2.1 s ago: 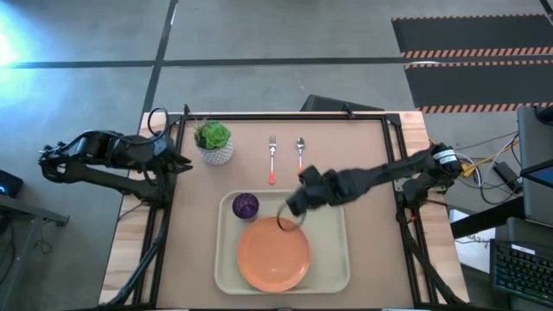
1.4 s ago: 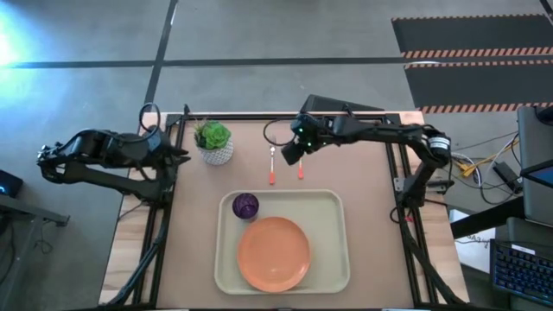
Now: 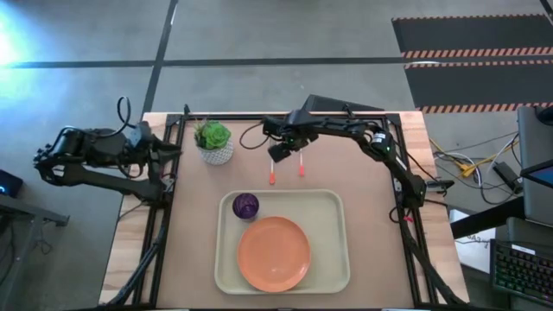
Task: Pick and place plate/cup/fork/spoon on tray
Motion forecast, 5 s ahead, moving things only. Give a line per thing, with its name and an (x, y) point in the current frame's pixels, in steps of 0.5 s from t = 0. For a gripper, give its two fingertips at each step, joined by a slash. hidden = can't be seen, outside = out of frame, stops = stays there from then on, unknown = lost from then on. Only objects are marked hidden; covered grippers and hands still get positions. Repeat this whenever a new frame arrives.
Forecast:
spoon with orange handle: (301, 157) (301, 156) (301, 156) (301, 156) (300, 154) (300, 151) (312, 162) (316, 195) hidden hidden hidden
robot's right gripper: (288, 150)/(295, 146) (296, 156)/(303, 153) (294, 159)/(302, 157) (297, 159)/(301, 159) (301, 160)/(301, 160) (298, 152)/(298, 152) (314, 158)/(314, 158) (317, 197)/(317, 197) (323, 239)/(323, 239) (320, 247)/(320, 247) (316, 254)/(317, 254)

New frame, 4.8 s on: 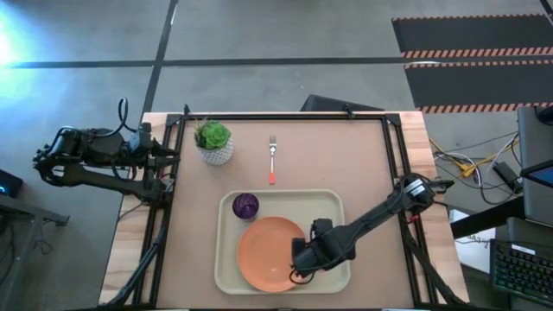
robot's right gripper: (318, 251)/(318, 251) (316, 256)/(316, 256) (317, 258)/(318, 258) (318, 259)/(319, 259) (315, 260)/(319, 260) (308, 229)/(315, 228) (285, 173)/(291, 170) (273, 157)/(279, 155) (262, 157)/(267, 155) (266, 159)/(272, 157) (267, 156)/(273, 155)

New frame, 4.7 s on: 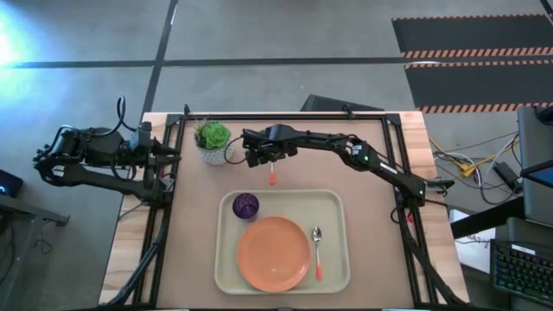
fork with orange handle: (272, 159) (274, 159) (276, 158) (281, 155) (299, 140) (309, 156) (327, 206) hidden (336, 258) (334, 255) (332, 249)
robot's right gripper: (266, 157)/(272, 155) (267, 157)/(273, 155) (270, 157)/(275, 156) (276, 158)/(276, 158) (297, 136)/(297, 136) (305, 148)/(305, 148) (335, 204)/(336, 204) (333, 242)/(333, 242) (333, 255)/(333, 255) (336, 255)/(336, 255) (333, 251)/(333, 251)

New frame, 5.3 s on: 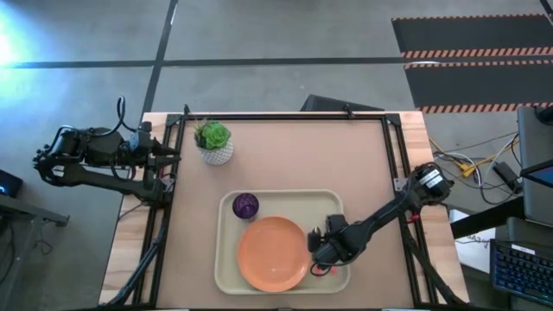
spoon with orange handle: (318, 253) (318, 253) (318, 253) (318, 253) (318, 253) (318, 253) (318, 253) (318, 253) (318, 244) (318, 235) (318, 225)
fork with orange handle: (330, 245) (329, 246) (329, 248) (328, 248) (328, 248) (328, 249) (327, 250) (327, 250) (327, 240) (327, 231) (327, 221)
beige tray: (282, 241) (282, 241) (282, 241) (282, 241) (282, 241) (282, 241) (282, 241) (282, 241) (282, 232) (283, 224) (283, 215)
orange plate: (274, 254) (274, 254) (274, 254) (274, 254) (274, 254) (274, 254) (274, 254) (274, 254) (274, 245) (275, 236) (276, 226)
purple cup: (245, 206) (245, 206) (245, 206) (245, 206) (245, 206) (245, 206) (245, 206) (245, 206) (247, 198) (248, 190) (249, 181)
robot's right gripper: (329, 244)/(329, 244) (326, 245)/(326, 245) (326, 246)/(326, 246) (326, 247)/(326, 247) (325, 248)/(327, 248) (319, 233)/(323, 233) (298, 202)/(298, 202) (283, 206)/(283, 206) (282, 195)/(282, 195) (285, 187)/(285, 187) (287, 182)/(288, 182)

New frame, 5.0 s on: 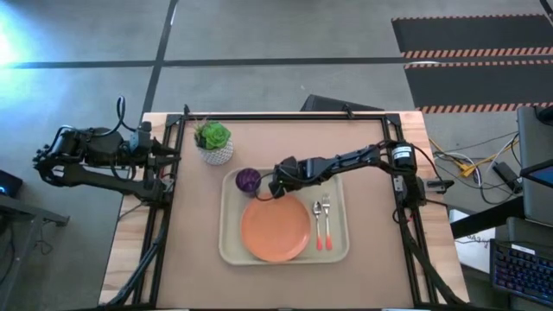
robot's left gripper: (182, 153)/(182, 158) (181, 154)/(182, 158) (181, 154)/(182, 158) (181, 154)/(182, 159) (175, 144)/(176, 149) (161, 143)/(162, 147) (155, 170)/(154, 175) (174, 171)/(174, 175) (177, 169)/(176, 174) (176, 178)/(174, 183) (187, 167)/(186, 172)
robot's right gripper: (287, 182)/(288, 182) (289, 178)/(289, 178) (290, 181)/(290, 181) (290, 174)/(290, 174) (278, 149)/(278, 149) (285, 154)/(285, 154) (340, 171)/(340, 171) (386, 183)/(386, 183) (367, 178)/(367, 177) (360, 188)/(360, 187) (364, 187)/(364, 187)

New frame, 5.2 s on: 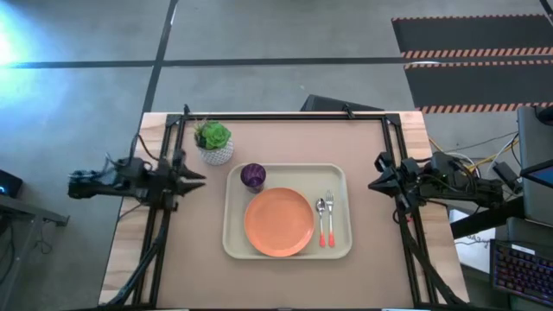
robot's left gripper: (203, 178)/(203, 182) (212, 193)/(211, 198) (212, 202)/(210, 206) (212, 202)/(210, 206) (212, 201)/(210, 205) (212, 201)/(210, 206) (212, 201)/(210, 205) (212, 201)/(210, 205) (216, 193)/(214, 197) stops
robot's right gripper: (363, 188)/(363, 188) (367, 196)/(367, 196) (362, 205)/(362, 205) (353, 190)/(353, 190) (349, 176)/(349, 175) (347, 177)/(347, 177) (352, 163)/(352, 163) (349, 177)/(349, 177) stops

